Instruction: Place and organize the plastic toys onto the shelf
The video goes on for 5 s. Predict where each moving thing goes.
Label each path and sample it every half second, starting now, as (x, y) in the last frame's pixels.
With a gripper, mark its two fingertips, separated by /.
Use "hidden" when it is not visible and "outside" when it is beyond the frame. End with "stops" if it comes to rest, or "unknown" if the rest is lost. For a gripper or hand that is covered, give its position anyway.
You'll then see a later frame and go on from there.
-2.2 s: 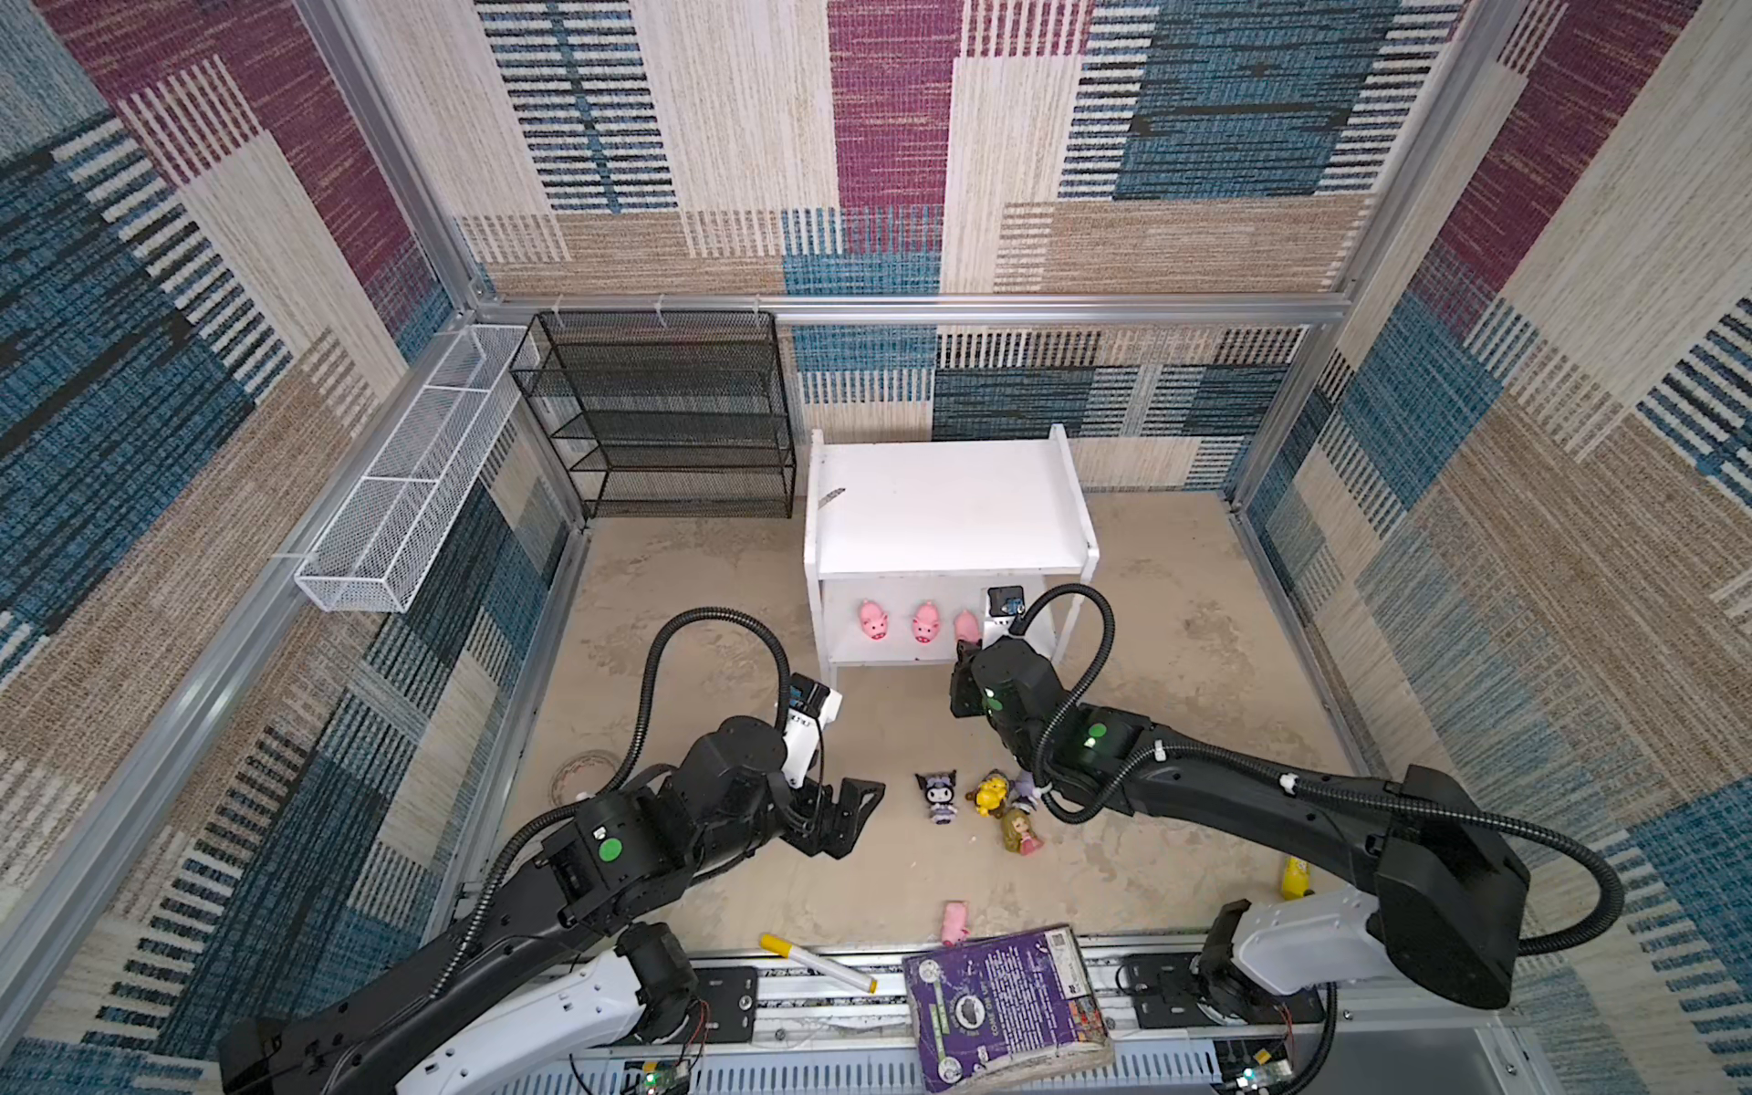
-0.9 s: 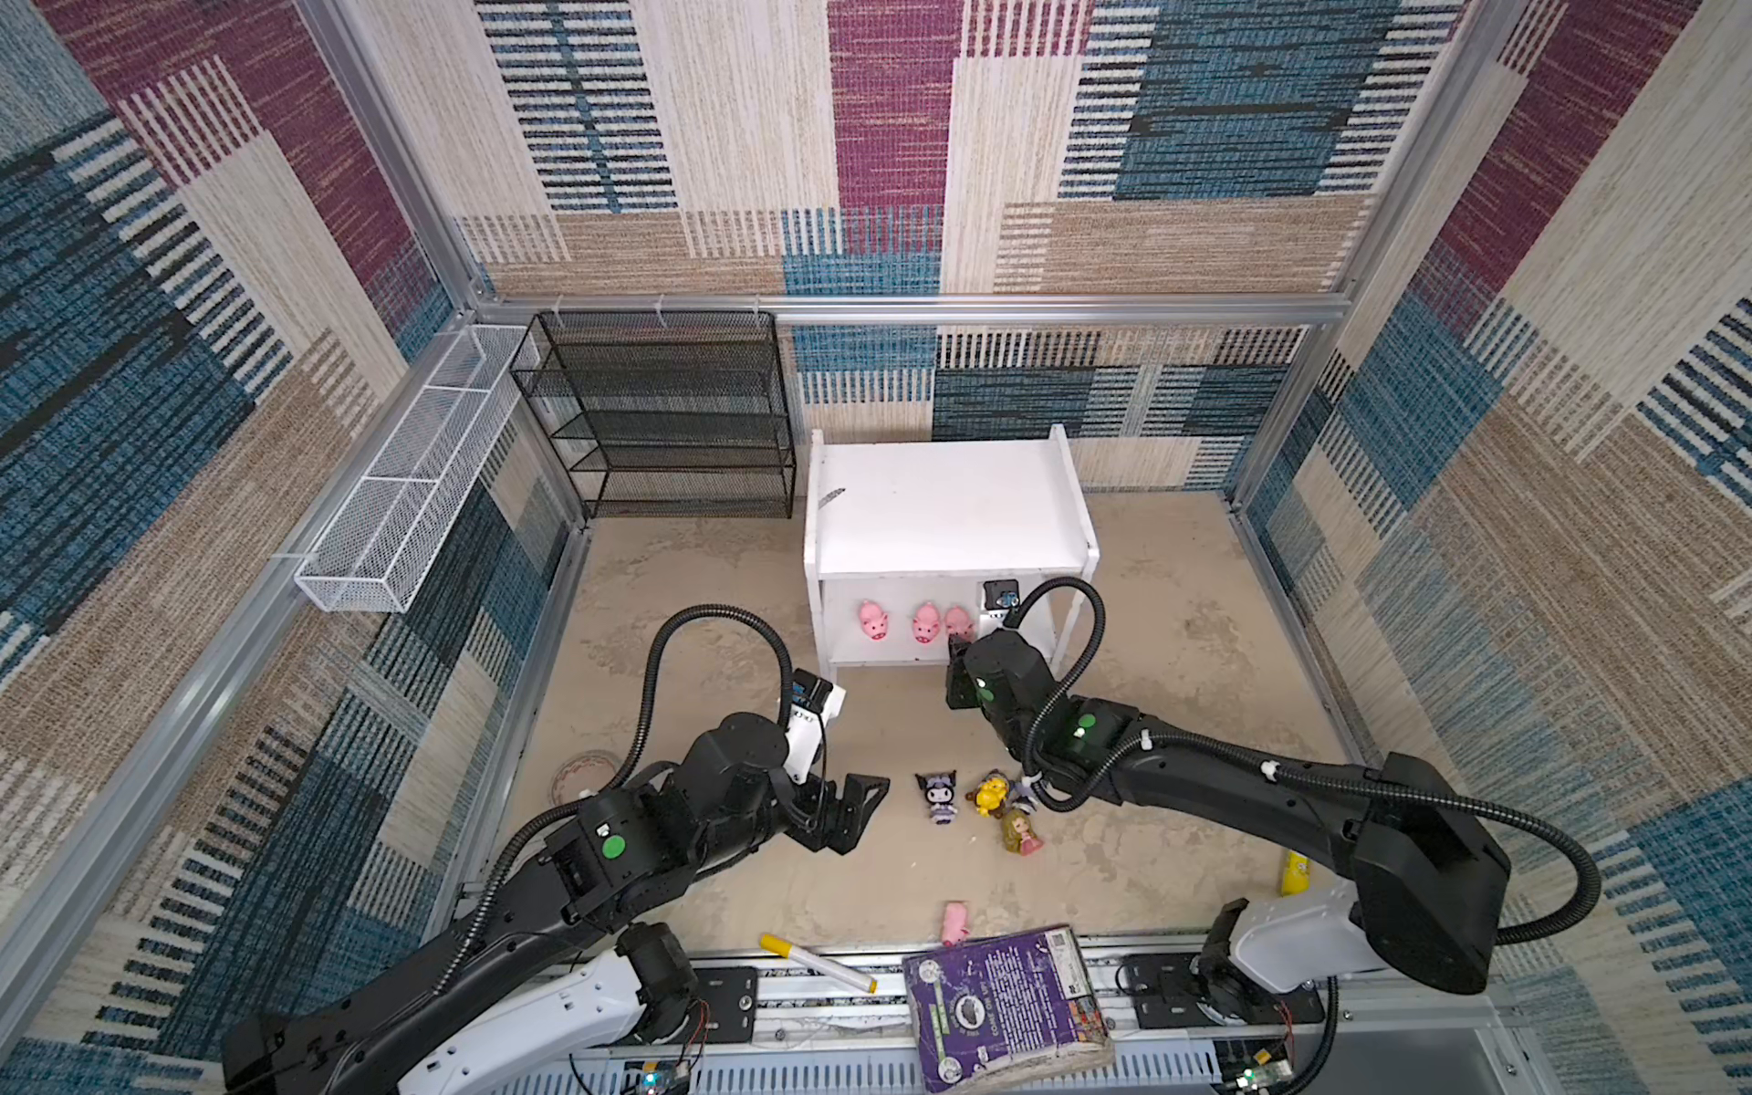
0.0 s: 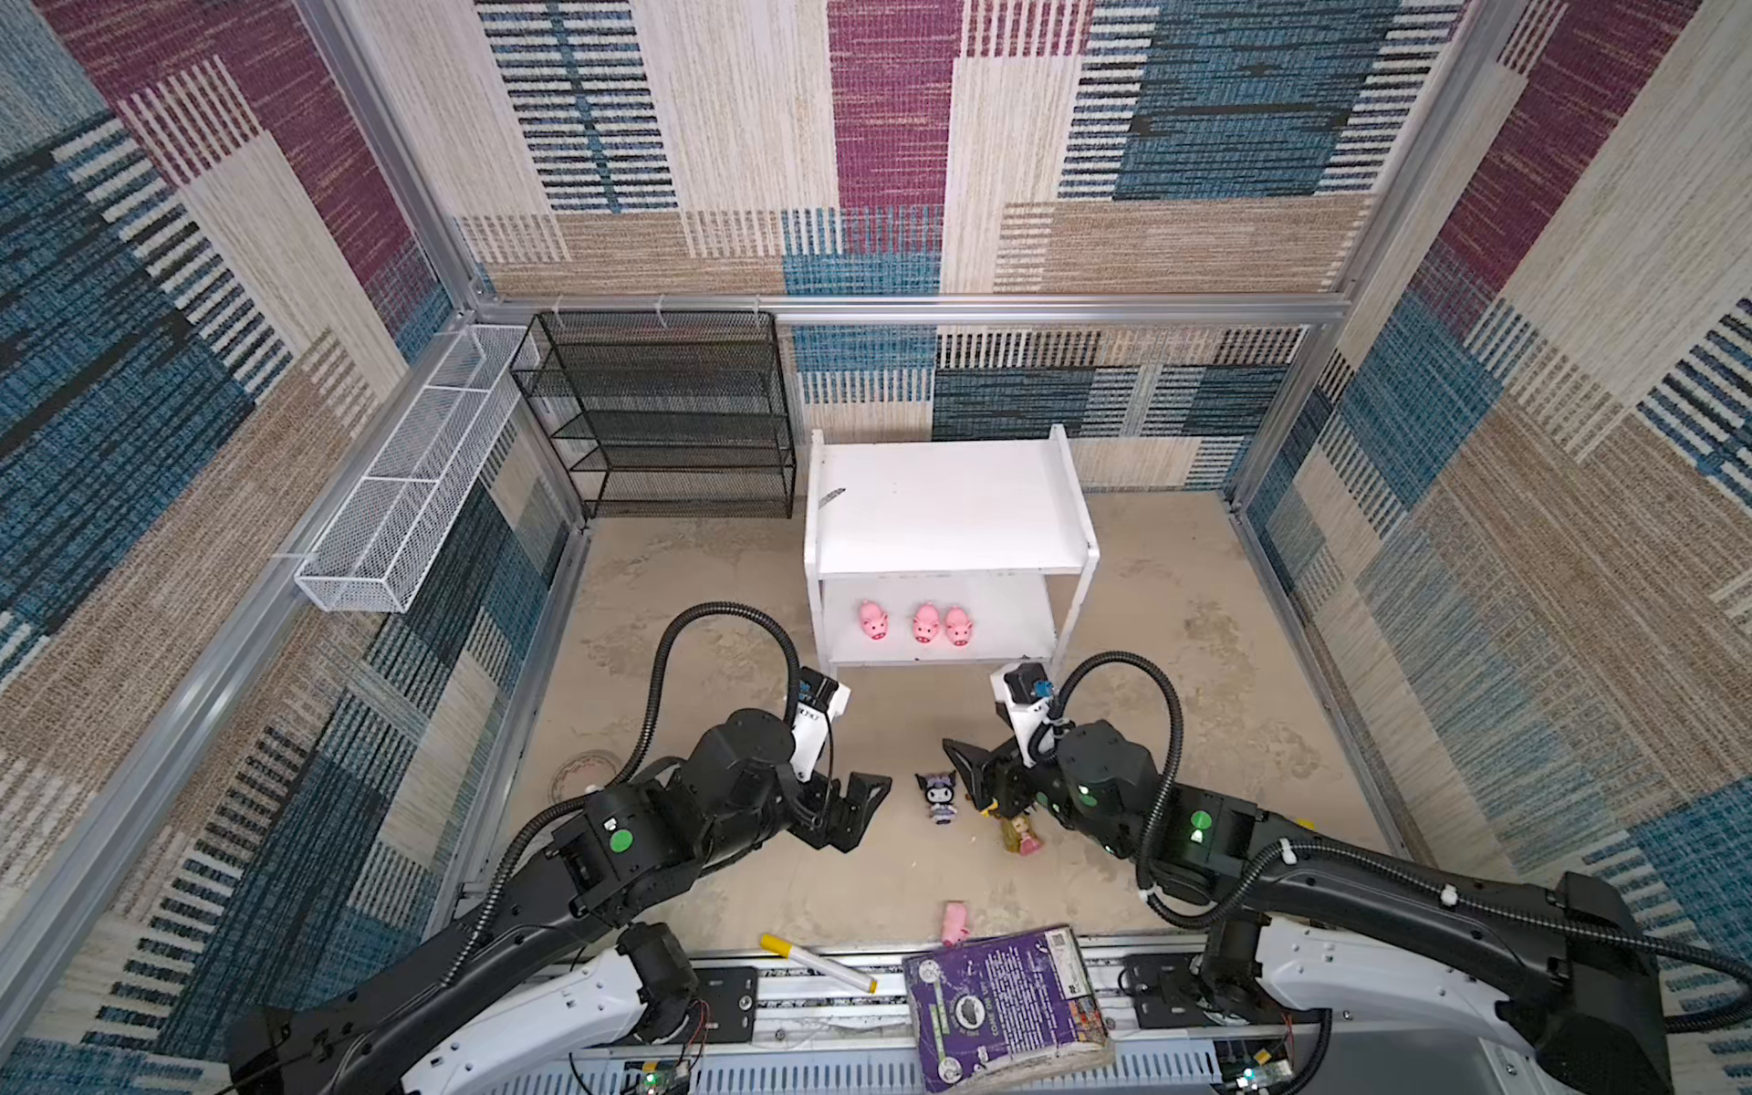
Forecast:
pink toy pig B: (955, 923) (955, 923) (955, 923) (955, 923) hidden hidden hidden hidden hidden hidden (935, 830)
robot's right gripper: (946, 741)/(998, 709) (951, 836)/(998, 811) (954, 925)/(997, 907) (953, 930)/(997, 913) (924, 922)/(968, 901) (912, 931)/(954, 911) (884, 925)/(926, 900) (899, 947)/(935, 922) (905, 937)/(928, 921) (908, 914)/(925, 902) (933, 856)/(949, 847)

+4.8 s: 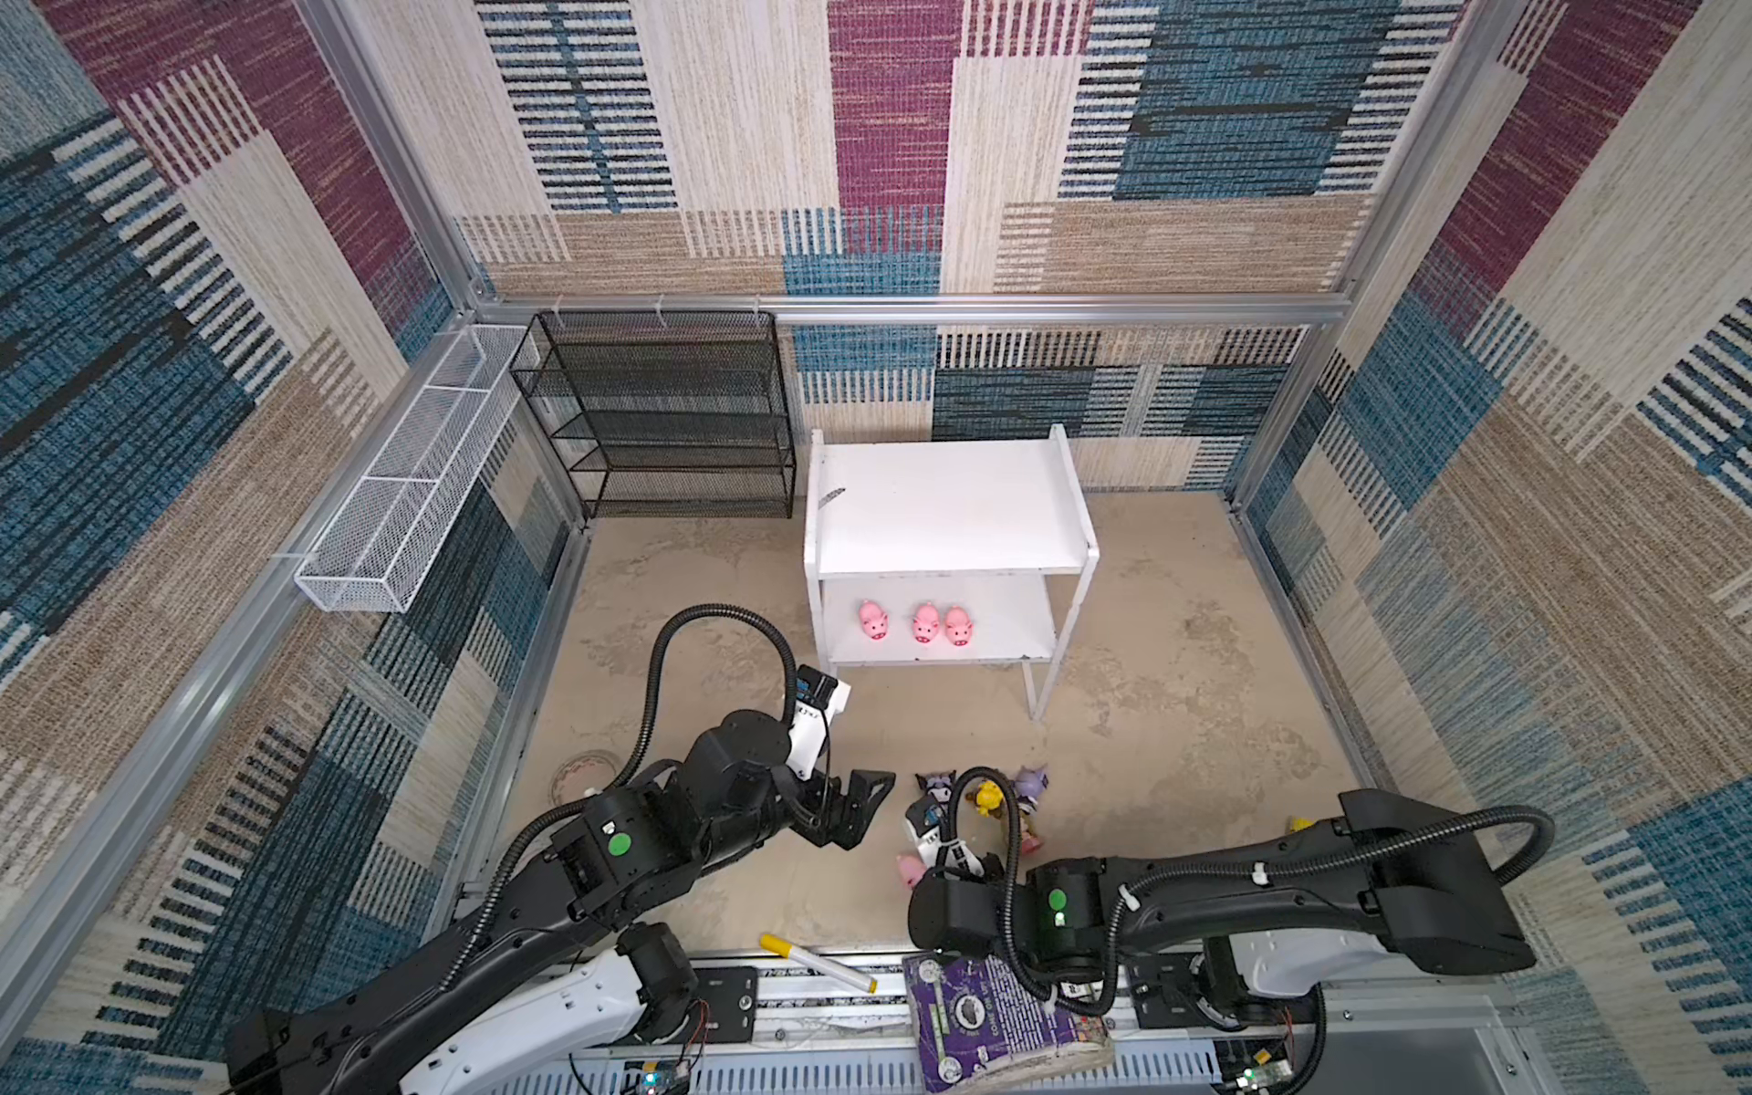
pink toy pig B: (914, 871) (966, 769) (1010, 699) (1016, 661) (1012, 641) (1006, 632) (999, 620) stops
robot's left gripper: (828, 744)/(892, 779) (830, 741)/(893, 777) (833, 737)/(896, 774) (841, 721)/(905, 760) (841, 697)/(910, 741) stops
robot's right gripper: (917, 891)/(933, 880) (966, 790)/(983, 784) (1013, 714)/(1031, 713) (1003, 672)/(1020, 672) (1004, 660)/(1021, 661) (998, 649)/(1015, 650) (994, 635)/(1012, 637) (990, 628)/(1009, 628) (987, 629)/(1014, 630) (998, 643)/(1038, 643) (1007, 698)/(1072, 676)

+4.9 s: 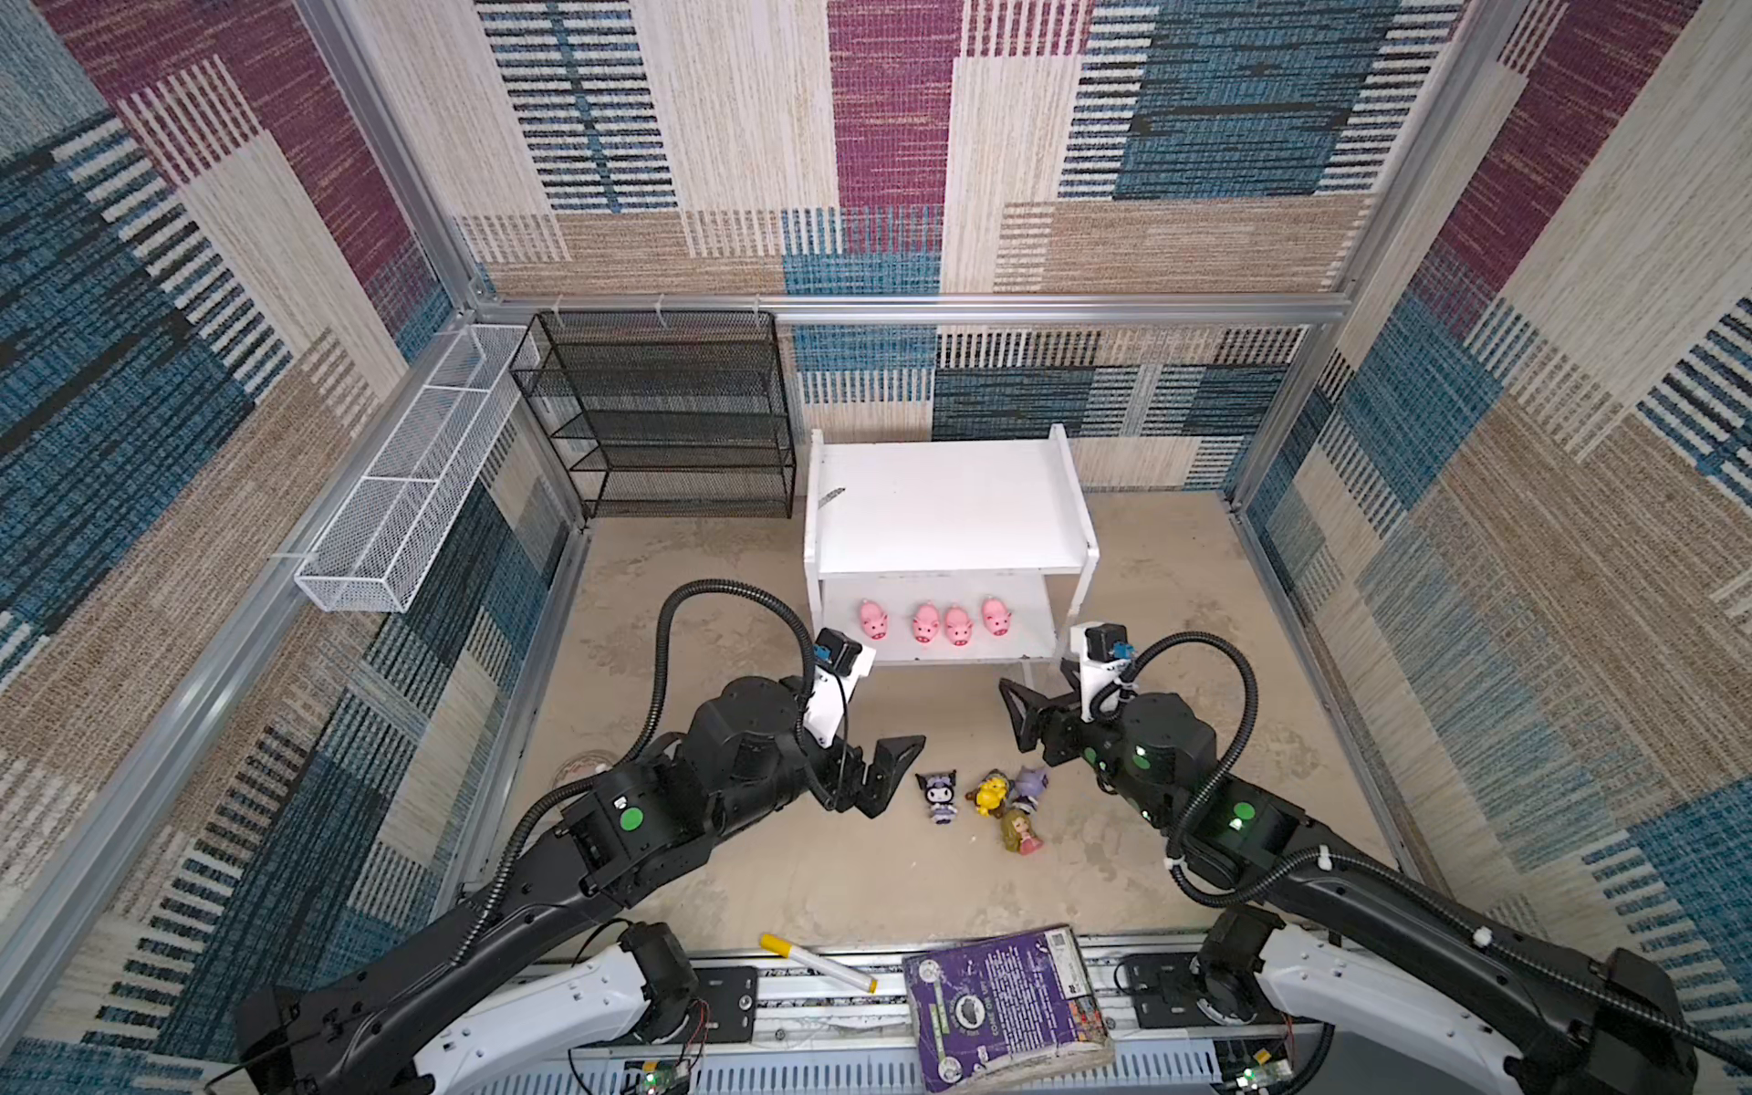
robot's left gripper: (854, 693)/(921, 740) (848, 746)/(913, 788) (862, 802)/(926, 839) (910, 800)/(973, 827) (903, 811)/(960, 830) (908, 811)/(961, 829) (914, 805)/(953, 818) (904, 810)/(929, 819) (905, 812)/(943, 830) (922, 812)/(952, 826) (930, 802)/(950, 810)
robot's right gripper: (1003, 682)/(1062, 665) (1006, 751)/(1067, 726) (1007, 772)/(1066, 756) (1015, 770)/(1074, 762) (1020, 769)/(1077, 760) (1013, 776)/(1069, 766) (1013, 779)/(1071, 775) (1001, 786)/(1057, 776) stops

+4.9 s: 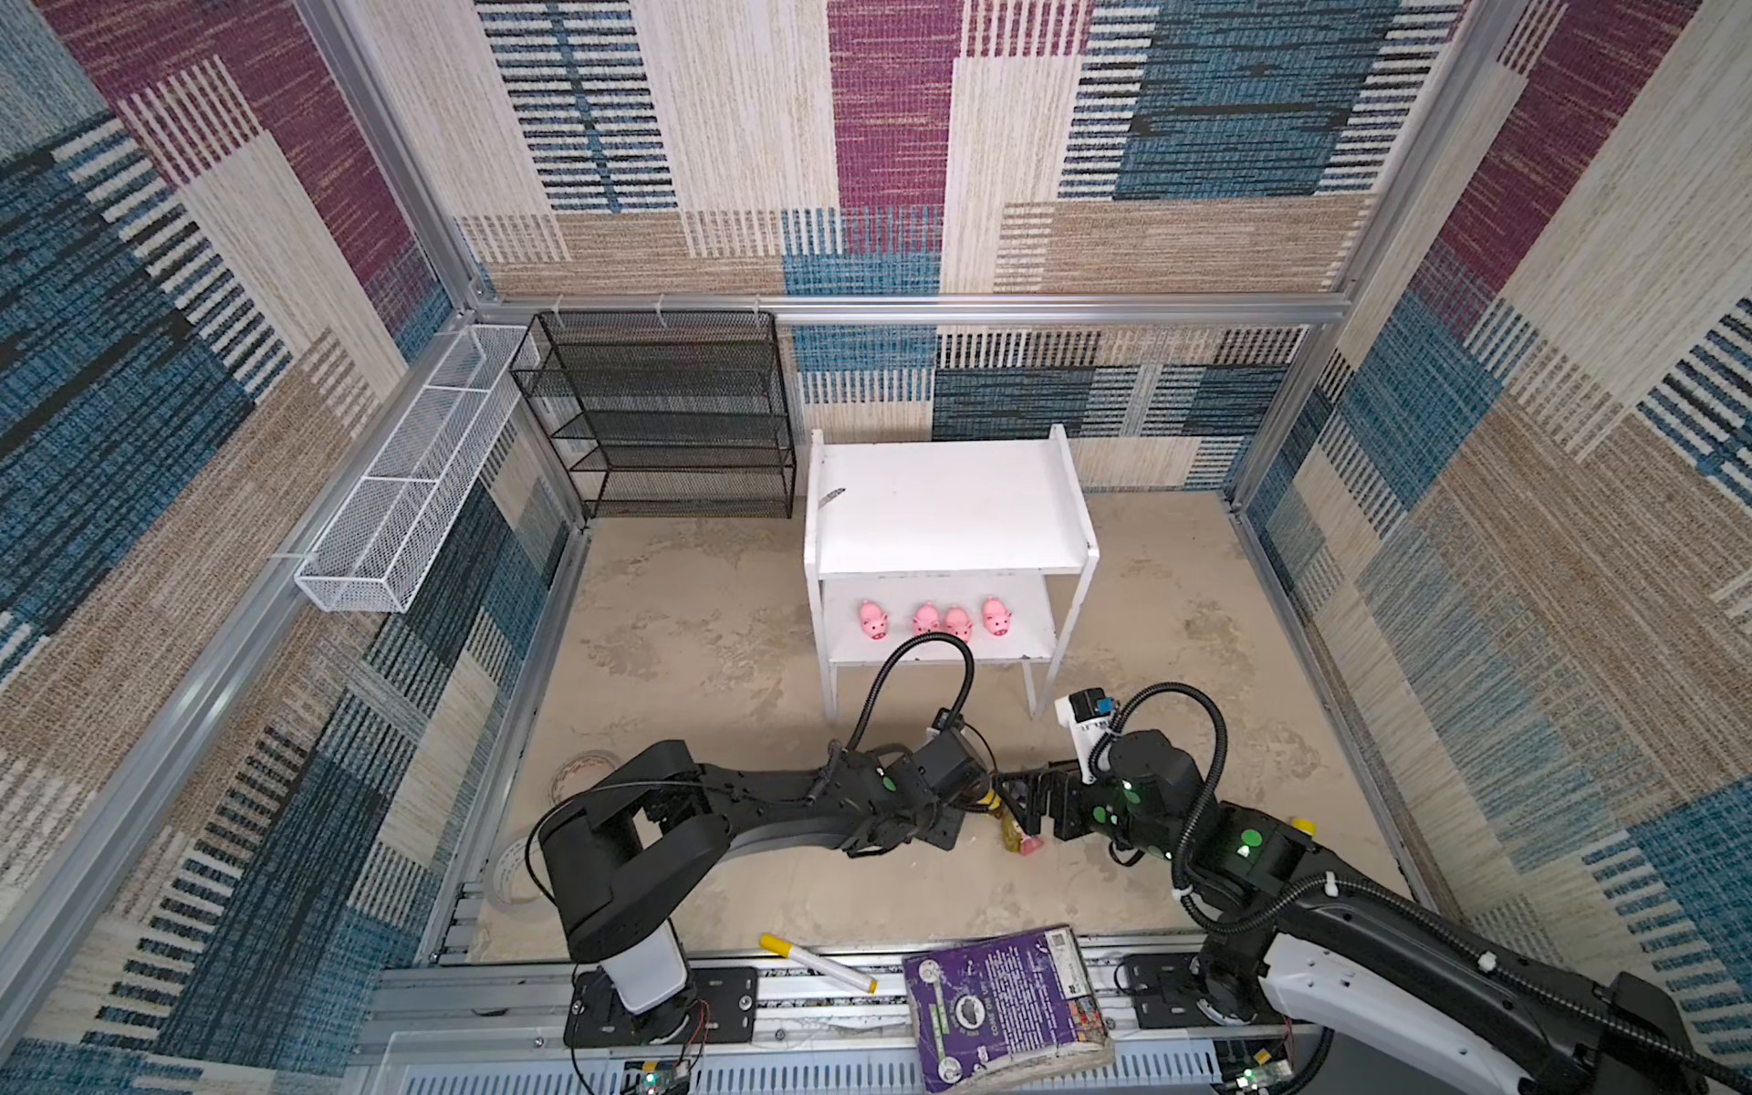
robot's left gripper: (927, 802)/(952, 812) (926, 808)/(946, 817) (899, 778)/(951, 796) (919, 753)/(967, 777) (925, 743)/(972, 770) (922, 743)/(970, 771) (932, 741)/(973, 767) (936, 750)/(966, 771) (936, 760)/(954, 772) (938, 761)/(946, 766) (936, 760)/(939, 762)

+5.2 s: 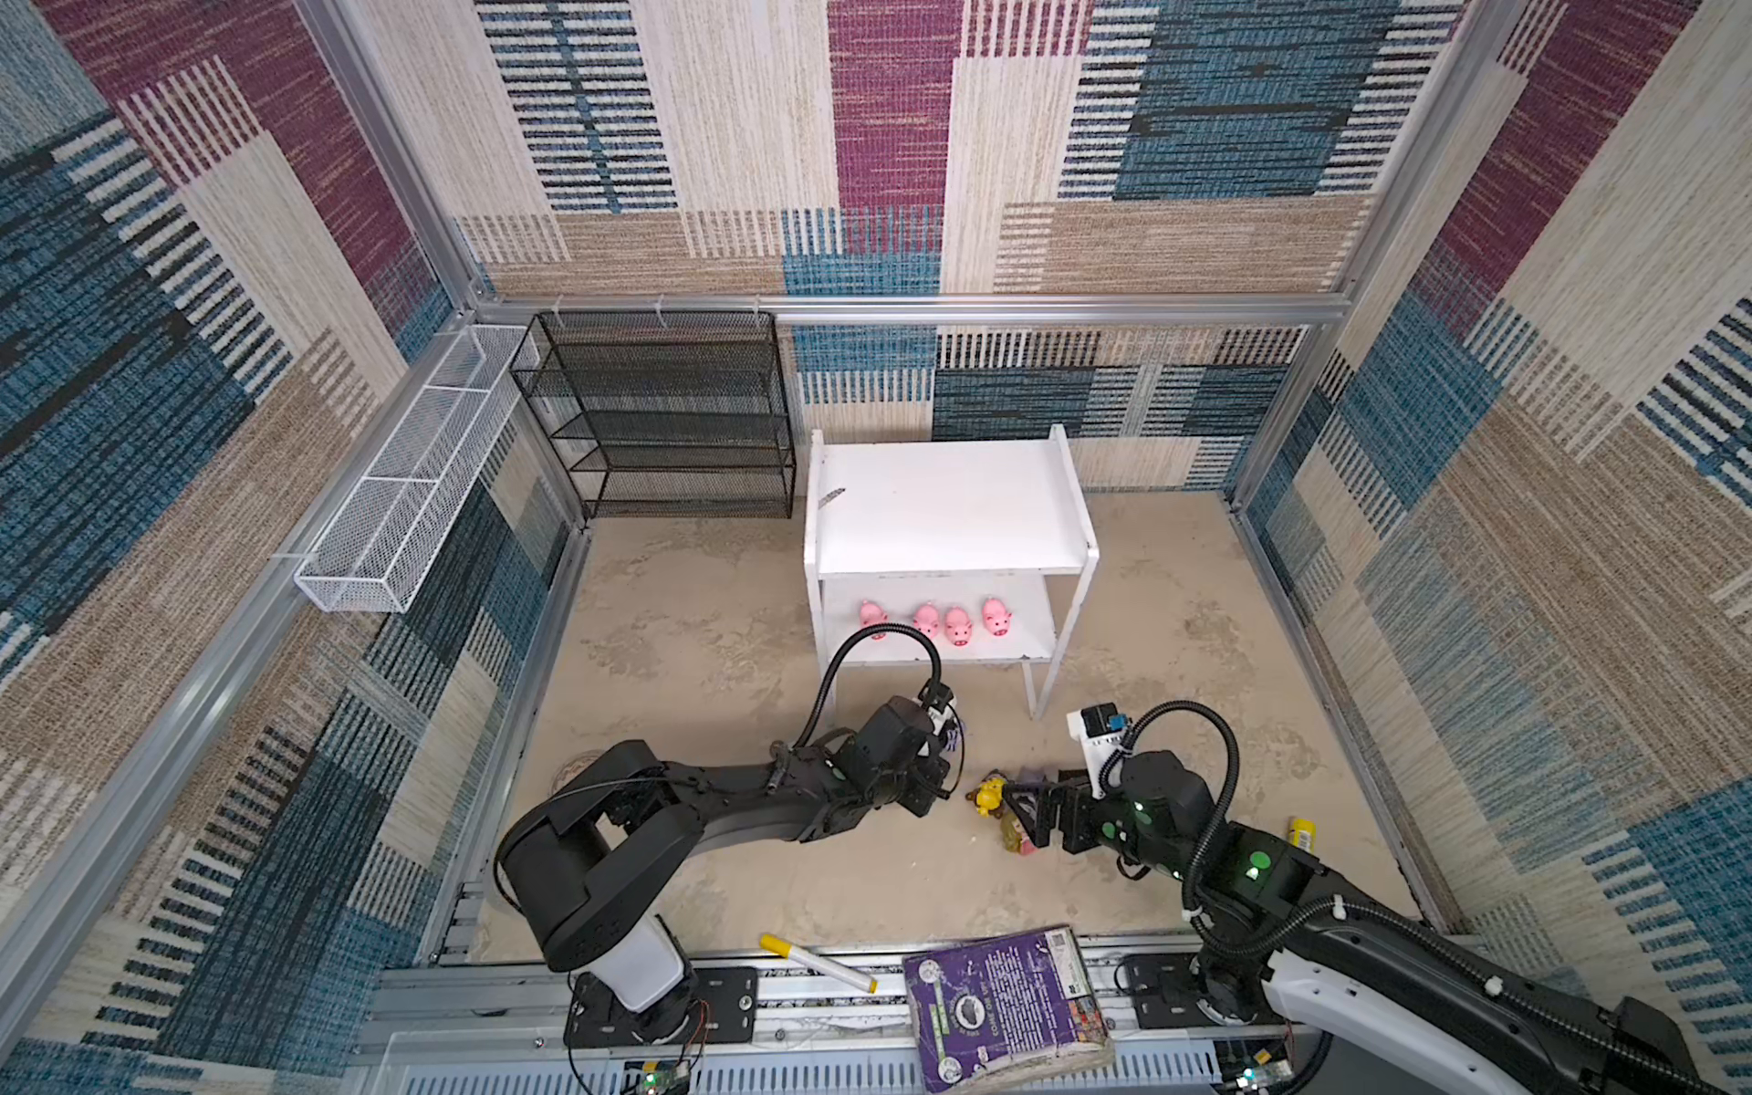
black and purple Kuromi figurine: (939, 758) (930, 758) (917, 769) (913, 823) (916, 851) (920, 854) (911, 839) (901, 816) (916, 813) (927, 756) (937, 614)
robot's left gripper: (934, 759)/(935, 760) (919, 768)/(921, 769) (892, 784)/(894, 786) (873, 842)/(874, 845) (874, 859)/(875, 862) (876, 859)/(876, 862) (868, 826)/(881, 878) (902, 801)/(919, 863) (918, 805)/(927, 834) (932, 743)/(943, 773) (942, 595)/(955, 621)
robot's right gripper: (1004, 792)/(1058, 778) (998, 799)/(1046, 775) (962, 849)/(989, 780) (926, 868)/(943, 780) (914, 895)/(912, 820) (915, 884)/(912, 840) (911, 876)/(909, 847) (895, 848)/(894, 822) (902, 846)/(902, 820) (918, 858)/(925, 783) (969, 856)/(986, 779)

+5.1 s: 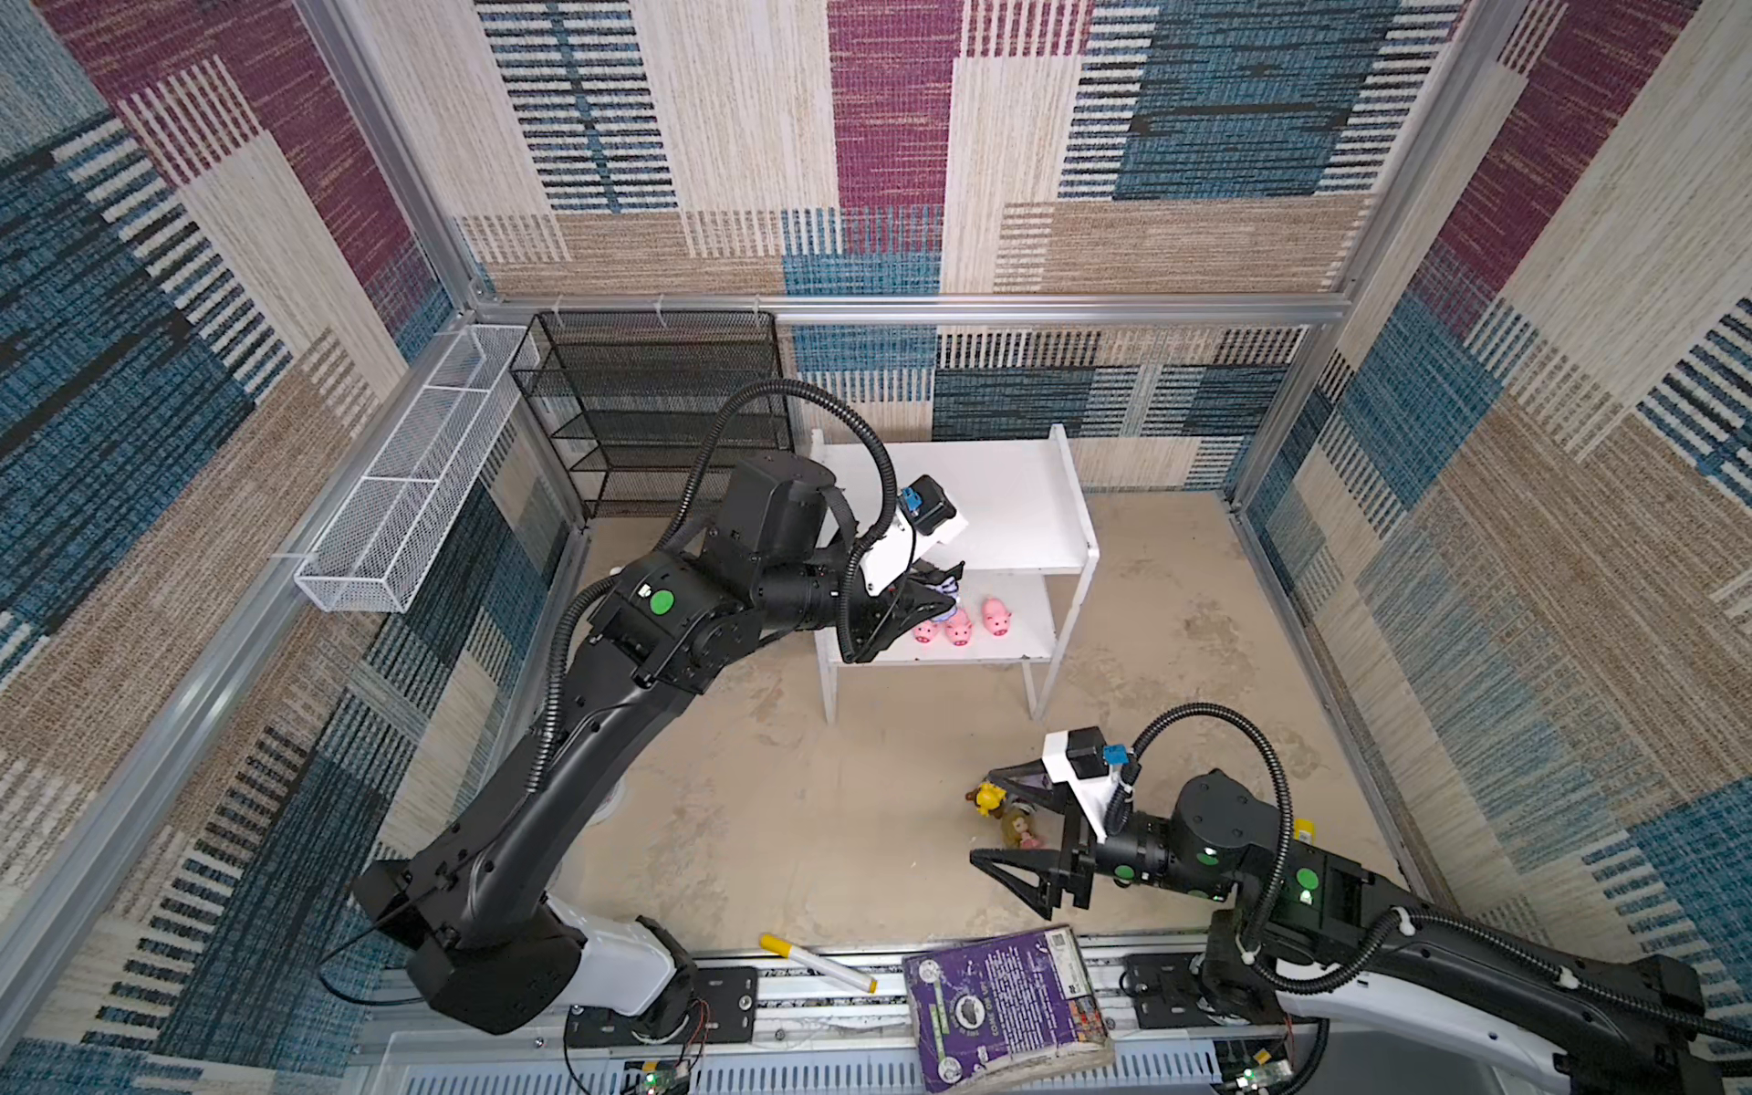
black and purple Kuromi figurine: (939, 586) (891, 544) (872, 527) (863, 519) stops
robot's left gripper: (935, 578)/(949, 603) (889, 530)/(905, 551) (867, 501)/(882, 520) (858, 509)/(872, 528) (854, 504)/(869, 524) (847, 494)/(876, 531) (813, 486)/(860, 542) (802, 630)/(854, 702) (834, 743)/(876, 815) stops
robot's right gripper: (971, 857)/(989, 781) (963, 777)/(1008, 718) (971, 726)/(1032, 671) (965, 729)/(1027, 674) (962, 740)/(1022, 684) (961, 744)/(1020, 689) (956, 755)/(1015, 703) (958, 793)/(1018, 754) (953, 819)/(1020, 801) (948, 807)/(1014, 795) (952, 805)/(999, 795)

